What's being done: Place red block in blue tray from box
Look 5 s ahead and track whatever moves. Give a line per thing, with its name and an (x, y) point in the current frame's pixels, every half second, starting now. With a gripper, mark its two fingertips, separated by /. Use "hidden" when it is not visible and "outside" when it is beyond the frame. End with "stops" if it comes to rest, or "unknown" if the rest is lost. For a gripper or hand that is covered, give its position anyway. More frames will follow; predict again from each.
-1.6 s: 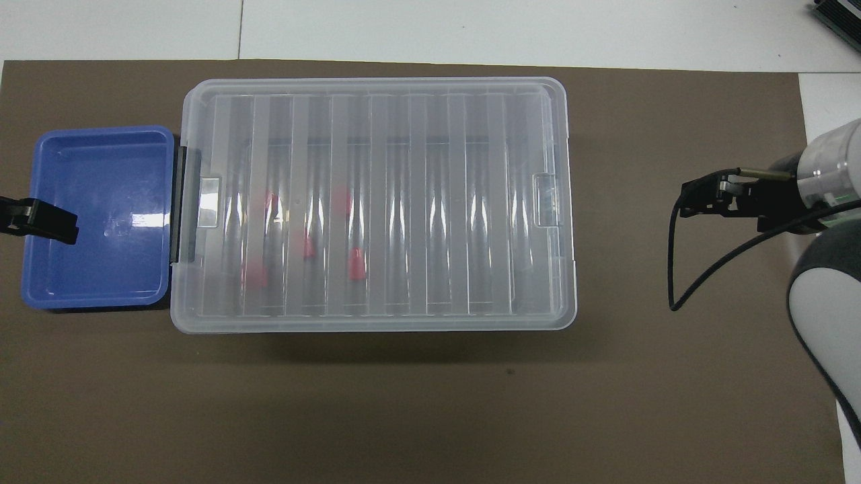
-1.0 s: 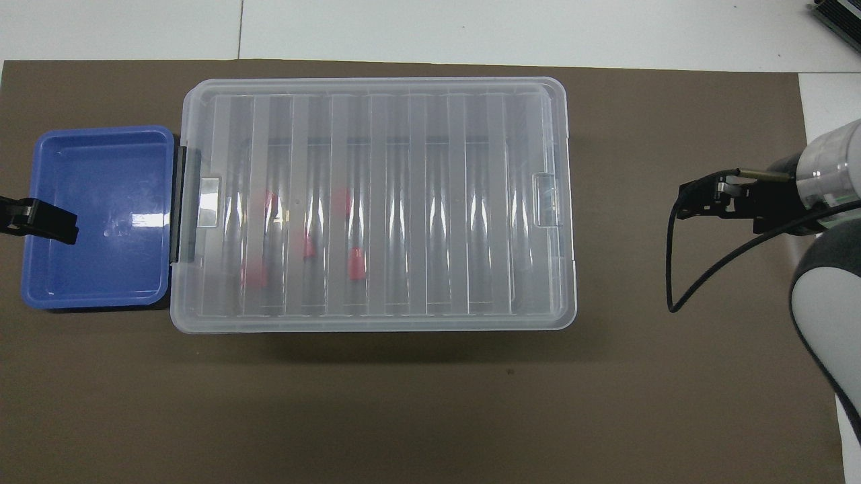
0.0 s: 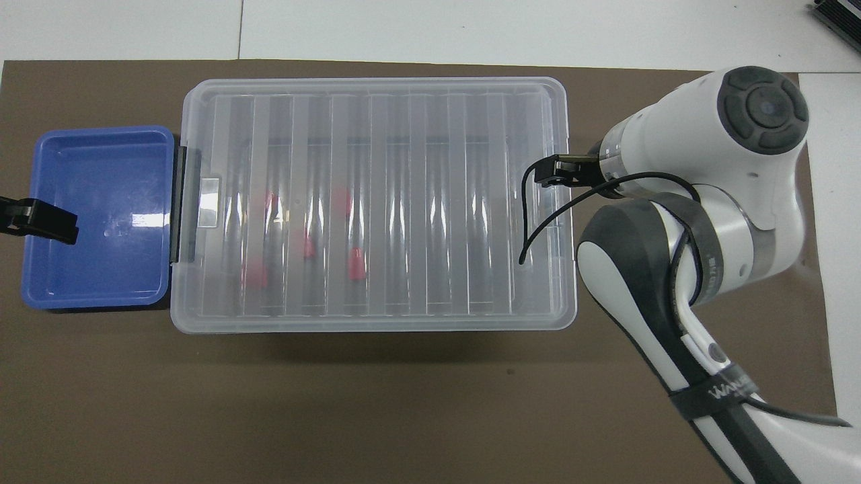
clear plastic box lid: (375, 204) (389, 204) (410, 204) (462, 203) (492, 203) stops
robot's left gripper: (66, 234)/outside (66, 234)/outside (66, 234)/outside (66, 234)/outside (66, 234)/outside (66, 234)/outside (66, 234)/outside (67, 222)/outside (165, 217)/(91, 237) (249, 216)/(192, 236) (275, 220)/(223, 239)
robot's right gripper: (604, 186)/(548, 180) (608, 203)/(553, 200) (644, 199)/(589, 201) (694, 193)/(641, 203) (719, 194)/(668, 211) (720, 194)/(669, 211) (730, 185)/(674, 202) (735, 204)/(669, 206) (780, 216)/(704, 208) (783, 228)/(708, 219) (779, 227)/(705, 217)

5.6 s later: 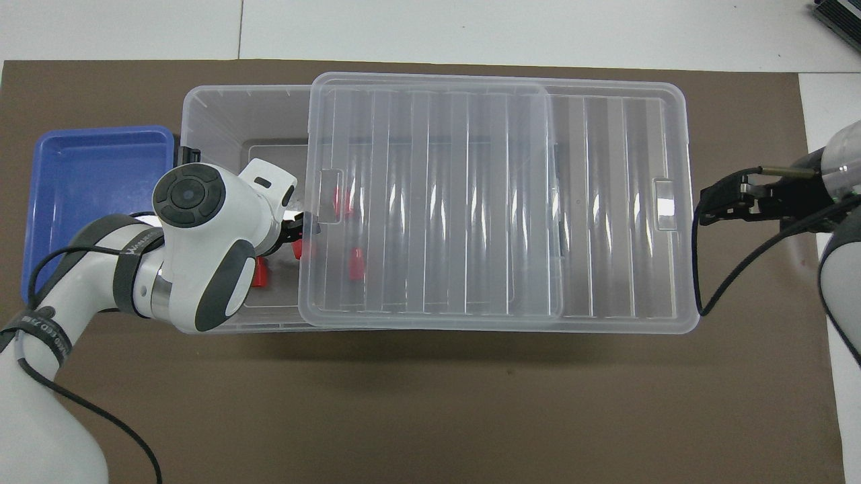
red block: (303, 242) (303, 242) hidden hidden hidden hidden hidden (229, 247) (114, 238) (69, 211) (63, 211)
robot's left gripper: (303, 232)/(255, 247) (310, 232)/(265, 249) (318, 241)/(273, 258) (315, 247)/(288, 258) (309, 249)/(294, 255) (304, 251)/(288, 257) (287, 247)/(271, 253) (243, 246)/(224, 253) (137, 239)/(113, 245) (62, 225)/(40, 228) (69, 228)/(49, 229)
robot's right gripper: (781, 227)/(706, 217) (781, 228)/(706, 217) (781, 228)/(706, 217) (781, 228)/(706, 217) (781, 227)/(706, 217) (773, 199)/(701, 189) (758, 171)/(695, 160) (743, 144)/(694, 133) (723, 130)/(709, 127) (712, 126)/(711, 126) (682, 126)/(682, 126)

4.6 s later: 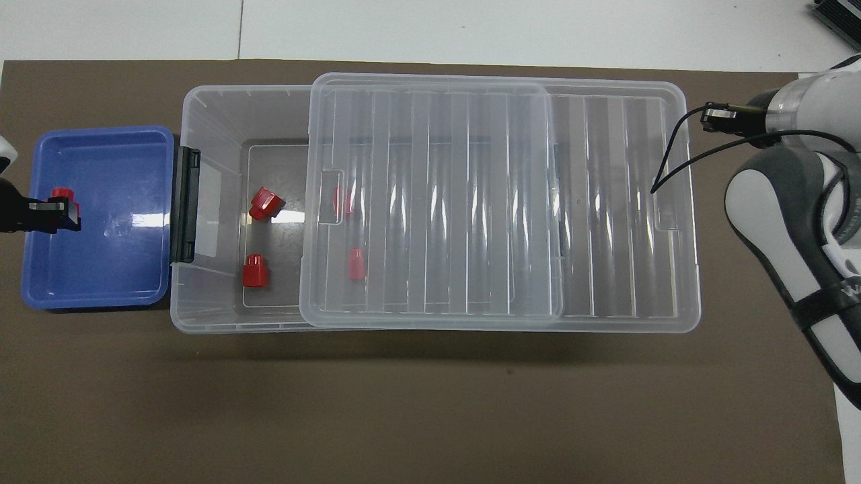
clear plastic box lid: (498, 203) (491, 203) (472, 203) (444, 204) (409, 204) (389, 204) stops
red block: (63, 204) (63, 213) (90, 213) (112, 215) stops
robot's left gripper: (71, 222)/(50, 224) (69, 229)/(50, 230) (94, 229)/(76, 229) (123, 227)/(105, 228) (132, 232)/(90, 234) (73, 244)/(14, 247) (29, 280)/outside (41, 270)/outside (122, 245)/(53, 231) (114, 228)/(43, 214) (81, 199)/(6, 187)
robot's right gripper: (707, 124)/(707, 124) (680, 126)/(680, 126) (665, 128)/(664, 128) (639, 137)/(638, 137) (592, 147)/(591, 147) (582, 149)/(581, 149) (574, 154)/(574, 154) (608, 153)/(606, 153) (681, 167)/(631, 166) (718, 177)/(650, 174) (735, 181)/(665, 178)

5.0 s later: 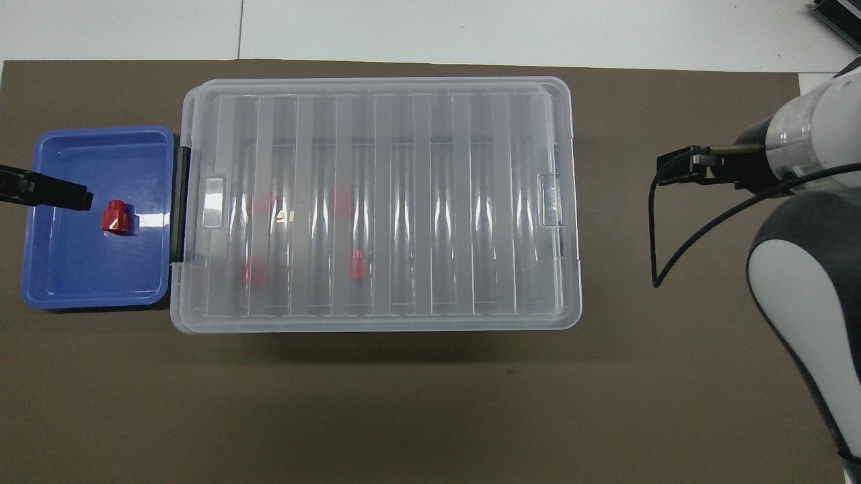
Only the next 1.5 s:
robot's right gripper: (735, 181)/(665, 178) (756, 207)/(681, 204) (787, 232)/(712, 224) (785, 237)/(709, 230)

